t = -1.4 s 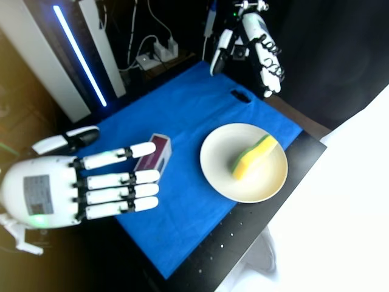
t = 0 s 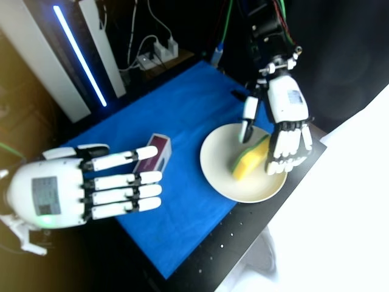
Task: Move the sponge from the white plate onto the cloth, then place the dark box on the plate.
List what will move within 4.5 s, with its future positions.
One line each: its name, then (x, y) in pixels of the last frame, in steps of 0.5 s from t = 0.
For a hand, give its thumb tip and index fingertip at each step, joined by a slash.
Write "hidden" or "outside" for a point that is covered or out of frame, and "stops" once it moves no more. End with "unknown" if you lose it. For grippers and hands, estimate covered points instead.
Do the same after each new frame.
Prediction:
yellow and green sponge: (254, 157) (244, 145) (211, 86) (202, 91) (196, 96) (194, 98) stops
dark maroon box: (153, 160) (153, 160) (153, 160) (153, 160) (153, 160) (152, 160) (170, 146) (200, 124) (219, 131) (235, 146)
left hand: (108, 149)/(157, 150) (109, 148)/(157, 153) (111, 145)/(159, 147) (115, 145)/(165, 147) (124, 148)/(175, 152) (133, 160)/(175, 163) (154, 152)/(188, 154) (184, 129)/(216, 130) (200, 128)/(245, 131) (213, 132)/(273, 139)
right hand: (243, 142)/(269, 173) (243, 131)/(252, 150) (214, 69)/(217, 86) (203, 77)/(206, 93) (188, 68)/(219, 96) (181, 61)/(229, 96) (185, 60)/(236, 92) (192, 58)/(248, 86) stops

